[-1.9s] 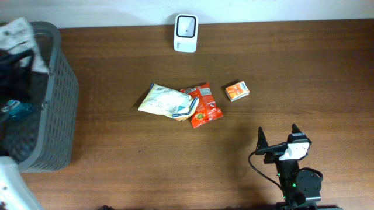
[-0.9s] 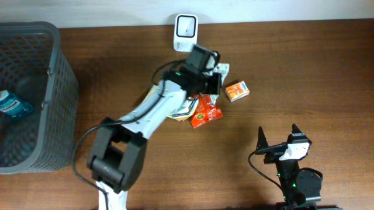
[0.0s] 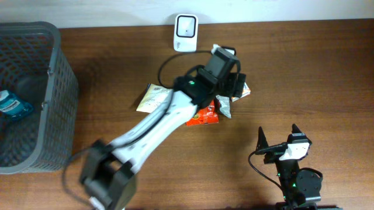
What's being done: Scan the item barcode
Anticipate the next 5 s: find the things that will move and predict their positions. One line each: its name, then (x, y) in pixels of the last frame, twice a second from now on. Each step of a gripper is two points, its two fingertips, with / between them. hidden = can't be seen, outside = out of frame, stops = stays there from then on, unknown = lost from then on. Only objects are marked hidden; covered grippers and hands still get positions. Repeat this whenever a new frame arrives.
teal mouthwash bottle: (14, 106) (14, 106) (14, 106) hidden (14, 106) (15, 105) (18, 104) (20, 106) (23, 101) (68, 86) (113, 70)
robot's left gripper: (211, 74)/(240, 80) (85, 72)/(117, 60) (66, 75)/(96, 58) (3, 80)/(28, 54) outside/(1, 82) outside/(2, 81) outside/(4, 90) outside/(4, 92) outside/(5, 86) outside (91, 10)/(98, 7)

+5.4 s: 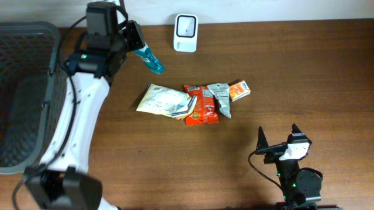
teal mouthwash bottle: (148, 58) (141, 61) (139, 62) (139, 62) (139, 62) hidden hidden (139, 62) stops
robot's left gripper: (129, 31)/(136, 28) (128, 41)/(138, 39) (121, 31)/(131, 28) (139, 49)/(139, 49) (130, 80)/(162, 77) (141, 91)/(173, 91) (143, 93)/(176, 95) (120, 91)/(153, 85) stops
robot's right gripper: (261, 127)/(292, 124) (261, 127)/(292, 124) (261, 127)/(292, 124) (261, 127)/(292, 124) (261, 127)/(292, 124) (261, 127)/(292, 124) (261, 127)/(292, 124) (261, 127)/(292, 124) (244, 141)/(267, 120) (234, 99)/(255, 96) (239, 85)/(255, 100)

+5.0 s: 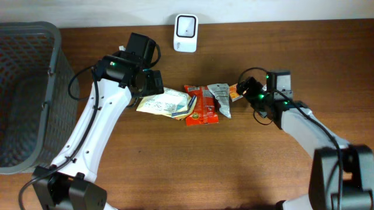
silver foil pouch: (221, 98) (221, 98) (221, 99) (217, 104) (222, 110) stops
small orange box: (238, 91) (238, 91) (238, 91) (233, 82) (220, 81) (208, 80) (195, 79) (212, 60) (198, 28) (186, 10) hidden
robot's right gripper: (239, 85)/(255, 100) (239, 88)/(249, 98) (241, 92)/(244, 95) (238, 82)/(238, 82) (223, 82)/(223, 82) (192, 84)/(192, 84) (191, 86)/(191, 85) (217, 66)/(217, 66) (209, 30)/(209, 30) (187, 26)/(187, 26) (243, 18)/(243, 18)

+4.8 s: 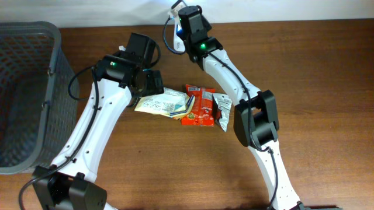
silver foil pouch: (222, 110) (222, 110) (222, 110) (222, 110) (222, 110) (223, 110) (226, 109) (223, 106) (221, 104) (223, 101) (226, 95)
robot's right gripper: (194, 20)/(194, 20) (350, 52)/(351, 52) outside (328, 71)/(343, 86) (226, 97)/(240, 100) (220, 113)/(234, 110) (227, 107)/(227, 107) (232, 97)/(232, 97) (215, 100)/(225, 97) (221, 104)/(223, 103) (229, 95)/(229, 95)

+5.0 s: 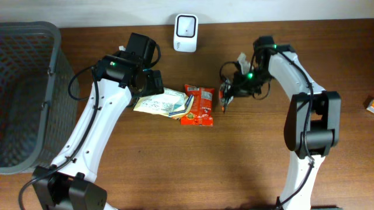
silver foil pouch: (226, 95) (231, 101) (230, 91) (219, 58) (201, 33) (198, 22) (268, 41) (365, 91) (363, 95) stops
robot's right gripper: (229, 95)/(229, 95) (256, 101)/(268, 104) (229, 102)/(239, 102) (229, 94)/(230, 94) (192, 22)/(192, 22) (187, 29)/(187, 29) (295, 23)/(295, 23) (373, 83)/outside (355, 80)/(367, 92) (232, 80)/(249, 84) (197, 106)/(201, 106)

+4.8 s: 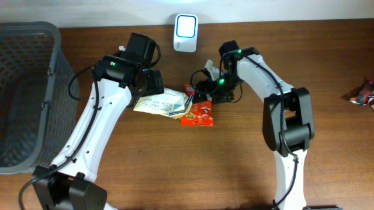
red snack packet: (198, 106) (189, 107) (189, 107) (228, 78) (243, 75) (223, 102) (213, 101) (206, 99) (202, 97) (202, 92) (200, 87)
cream snack bag with blue stripes: (164, 102) (154, 103) stops
robot's right gripper: (194, 102)/(212, 102) (201, 101)/(201, 101) (188, 109)/(208, 107) (215, 105)/(215, 105) (258, 86)/(260, 86) (215, 99)/(226, 98) (228, 97)/(228, 97) (207, 95)/(212, 95) (198, 99)/(214, 97) (201, 94)/(202, 93) (192, 76)/(204, 72)

